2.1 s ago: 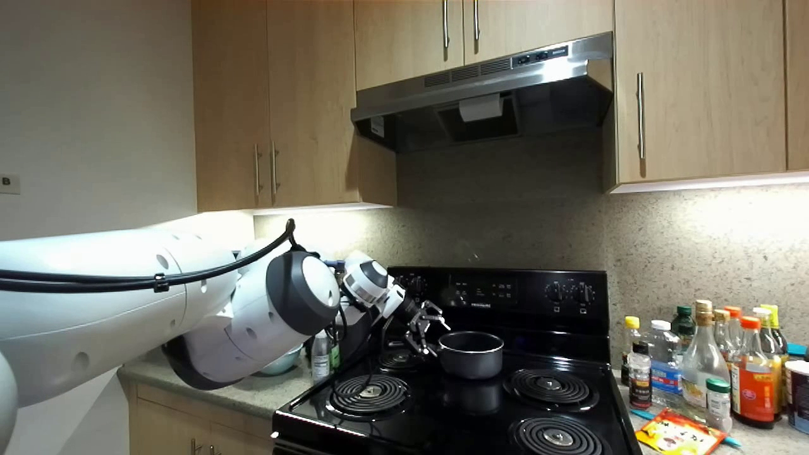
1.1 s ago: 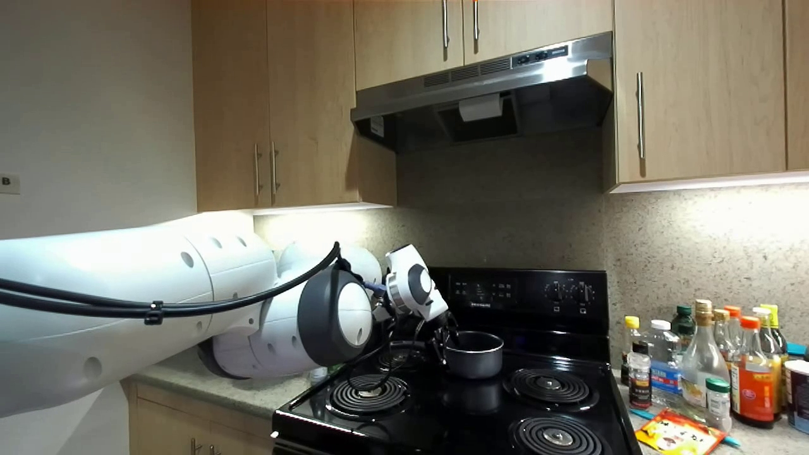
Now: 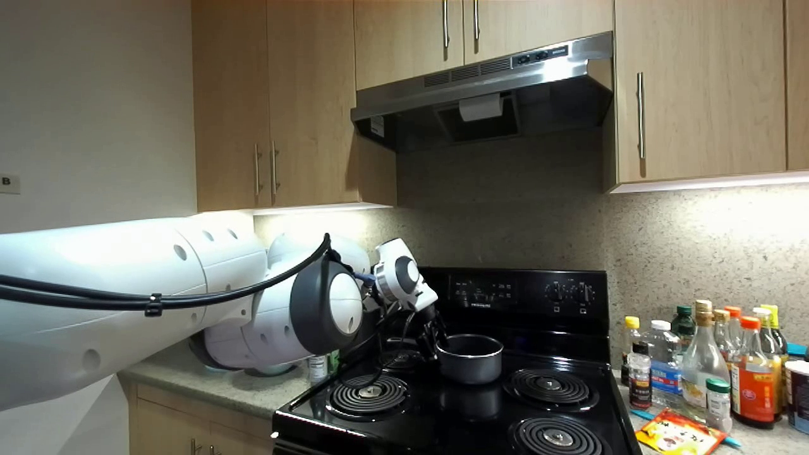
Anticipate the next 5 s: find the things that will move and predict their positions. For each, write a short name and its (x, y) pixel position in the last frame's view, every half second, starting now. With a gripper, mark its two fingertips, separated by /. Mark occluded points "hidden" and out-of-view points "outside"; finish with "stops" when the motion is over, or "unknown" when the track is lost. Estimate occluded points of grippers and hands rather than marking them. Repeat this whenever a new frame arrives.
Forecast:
dark saucepan: (469, 359) (468, 360) (468, 360) (464, 362) (459, 359) (456, 352) (450, 342) (453, 344) (482, 354) (519, 359) (528, 357)
gripper: (441, 365)/(448, 348) (442, 370)/(450, 351) (445, 377)/(452, 361) (448, 377)/(451, 371) (450, 375)/(451, 373) (448, 371)/(449, 368) (437, 356)/(438, 354) (434, 359)/(435, 356) (454, 368)/(456, 366) (494, 374)/(497, 372) (503, 369)/(505, 367)

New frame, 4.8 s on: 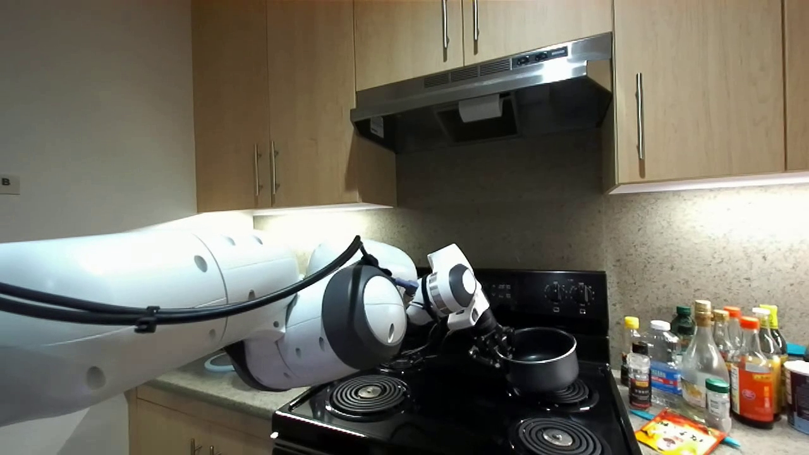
dark saucepan: (540, 359) (511, 353) (516, 356) (521, 357) (512, 355) (544, 359) (530, 357) (515, 358) (538, 359) stops
gripper: (508, 372)/(510, 370) (490, 369)/(492, 367) (494, 372)/(496, 370) (501, 373)/(503, 371) (491, 371)/(493, 369) (522, 374)/(524, 372) (510, 374)/(512, 372) (495, 374)/(497, 372) (515, 375)/(517, 373) stops

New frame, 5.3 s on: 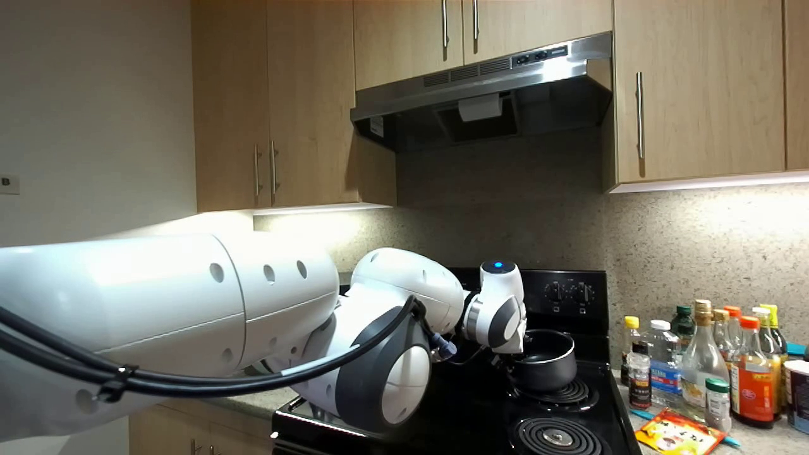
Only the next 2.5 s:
gripper: (515, 375)/(517, 373) (511, 377)/(520, 369) (508, 379)/(523, 366) (509, 372)/(528, 353) (505, 352)/(525, 328) (503, 344)/(521, 318)

